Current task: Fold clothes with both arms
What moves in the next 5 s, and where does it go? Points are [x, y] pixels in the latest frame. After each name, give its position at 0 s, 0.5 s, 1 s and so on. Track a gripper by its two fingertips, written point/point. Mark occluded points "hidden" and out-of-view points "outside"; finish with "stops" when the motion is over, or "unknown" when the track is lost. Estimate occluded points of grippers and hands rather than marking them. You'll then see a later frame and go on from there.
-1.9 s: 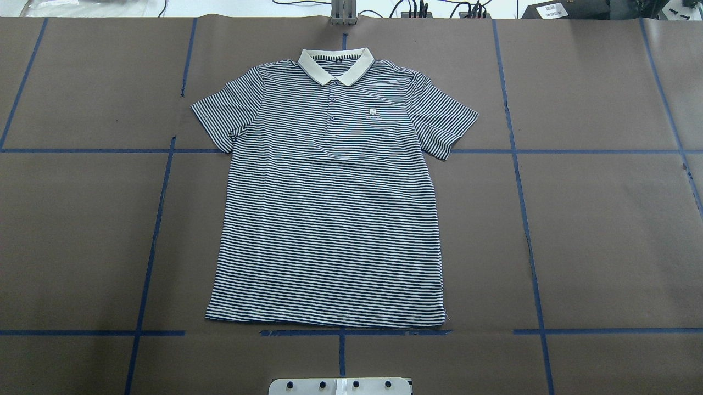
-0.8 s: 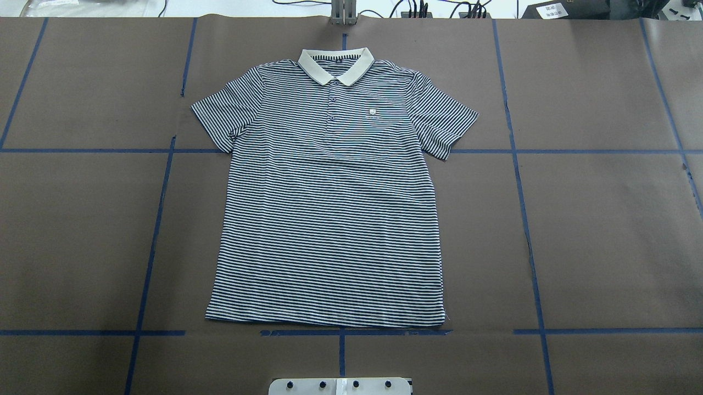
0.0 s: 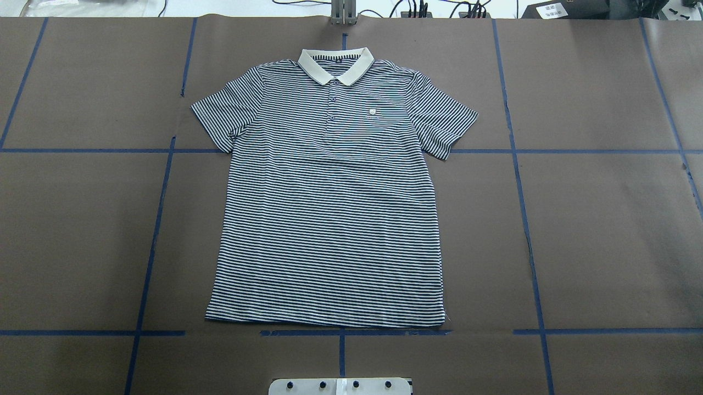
robot's left gripper: outside outside [2, 58]/[35, 74] [12, 60]/[45, 76] stops
robot's right gripper: outside [647, 66]/[687, 63] [526, 65]/[561, 68] [475, 82]/[500, 84] [463, 101]/[486, 102] [463, 112]/[485, 112] [465, 116]/[481, 116] [469, 114]/[469, 114] [447, 102]/[448, 102] [391, 100]/[392, 100] [369, 102]/[369, 102]

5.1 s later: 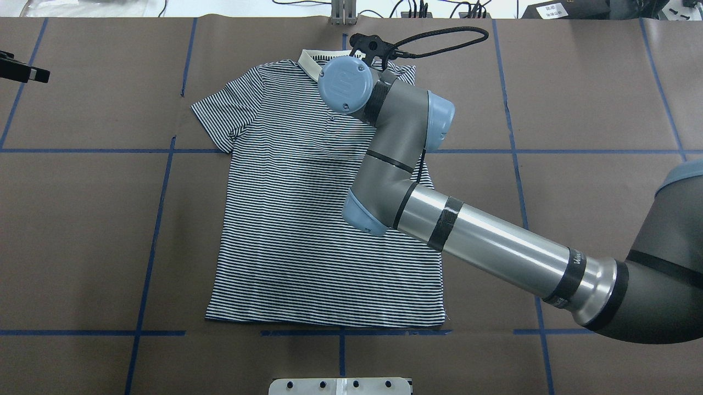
robot's left gripper: [16, 61]/[48, 77] [16, 61]/[48, 77] [16, 60]/[49, 77] [65, 67]/[94, 87] [124, 90]/[156, 98] [176, 104]/[198, 103] [187, 109]/[208, 109] [190, 107]/[209, 108] [194, 107]/[204, 107] [208, 100]/[209, 100] [252, 86]/[252, 86]
robot's right gripper: [368, 102]/[368, 102] [363, 102]/[363, 102] [355, 91]/[379, 100] [376, 61]/[415, 69] [449, 49]/[489, 50] [484, 58]/[521, 58] stops

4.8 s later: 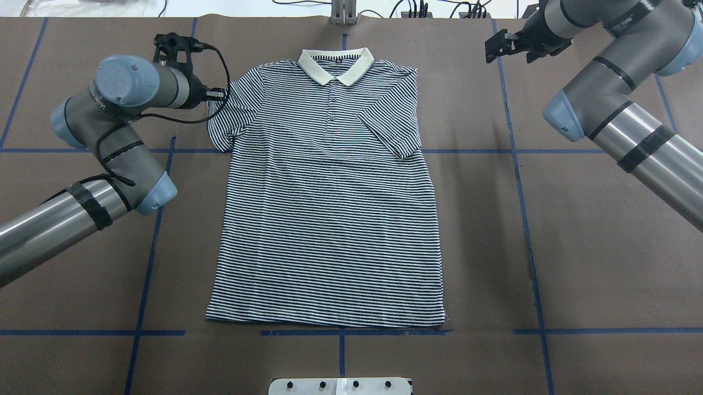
robot's left gripper: [230, 87]/[231, 87] [280, 96]/[281, 96] [286, 99]/[300, 100] [266, 99]/[304, 105] [231, 128]/[271, 136] [202, 198]/[241, 206] [189, 280]/[228, 281] [202, 304]/[225, 303] [203, 310]/[226, 309] [210, 311]/[221, 311] [216, 311]/[217, 311]
robot's right gripper: [489, 61]/[526, 61] [489, 61]/[526, 61] [486, 59]/[523, 60] [457, 75]/[494, 83] [412, 155]/[454, 166] [398, 247]/[443, 257] [405, 266]/[449, 275] stops

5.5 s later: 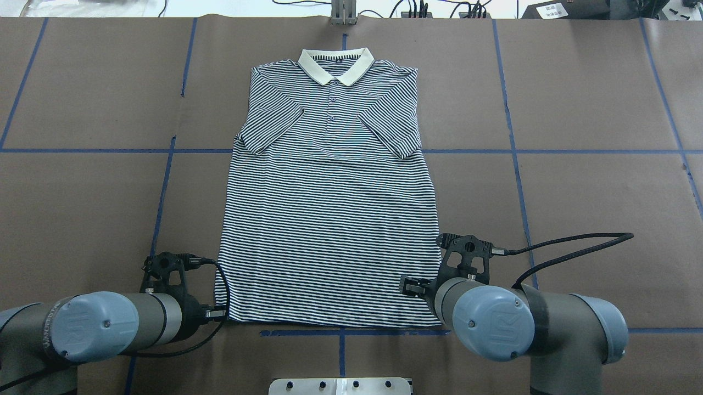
striped polo shirt: [331, 194] [331, 194] [331, 194] [332, 194] [336, 196] [342, 199] [349, 203] [351, 191] [348, 184] stops
robot's left gripper: [219, 311]/[219, 311] [222, 311]/[223, 311] [223, 311]/[223, 311] [223, 310]/[224, 310] [219, 320]/[220, 320] [203, 309]/[203, 309] [216, 238]/[216, 239] [226, 157]/[226, 157] [237, 124]/[237, 124] stops
robot's right gripper: [411, 283]/[452, 292] [422, 308]/[455, 314] [428, 314]/[453, 319] [438, 317]/[439, 317] [454, 318]/[454, 318] [515, 333]/[516, 334] [503, 249]/[504, 250] [480, 155]/[481, 155] [449, 118]/[450, 118] [442, 117]/[443, 117] [440, 120]/[449, 122]

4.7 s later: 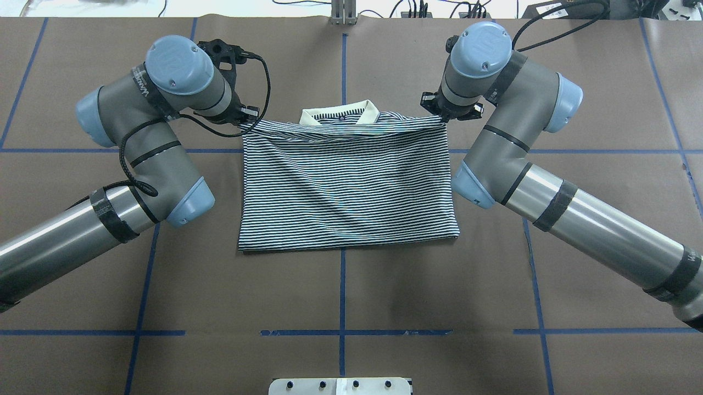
striped polo shirt: [347, 182] [347, 182] [347, 182] [347, 182] [347, 182] [347, 182] [347, 182] [347, 181] [324, 169] [315, 154] [309, 149]
robot's left gripper: [239, 122]/[239, 122] [229, 122]/[246, 125] [203, 134]/[242, 144] [211, 199]/[244, 202] [236, 233]/[252, 233] [239, 240]/[254, 240] [247, 243]/[250, 243] [238, 227]/[238, 227] [206, 161]/[206, 161] [207, 93]/[207, 93] [199, 77]/[200, 77]
robot's right gripper: [444, 119]/[444, 119] [434, 116]/[455, 119] [440, 104]/[479, 106] [449, 105]/[488, 106] [449, 104]/[489, 106] [450, 105]/[489, 106] [450, 104]/[489, 106] [450, 105]/[490, 106] [450, 105]/[490, 107] [450, 106]/[490, 108] [444, 108]/[484, 111]

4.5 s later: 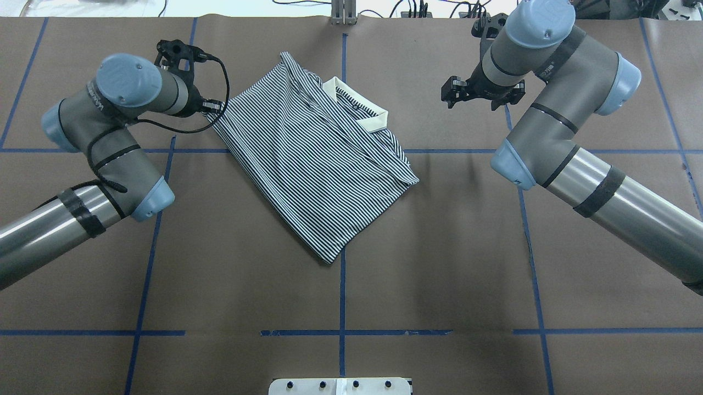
striped polo shirt: [314, 154] [309, 149] [304, 144] [299, 139] [299, 139] [299, 139] [299, 140] [302, 141] [323, 166] [332, 174] [337, 177]
robot's left gripper: [207, 90]/[207, 90] [198, 77]/[200, 78] [176, 71]/[209, 84] [174, 75]/[209, 88] [174, 77]/[208, 90] [171, 79]/[206, 92] [171, 79]/[206, 91] [172, 78]/[206, 91] stops
robot's right gripper: [450, 106]/[490, 108] [443, 108]/[482, 112] [398, 109]/[433, 121] [369, 116]/[389, 127] [365, 121]/[382, 130] [365, 125]/[379, 133] [369, 125]/[373, 127] [369, 128]/[370, 129] [396, 174]/[397, 175] [415, 189]/[416, 190] [410, 196]/[438, 205]

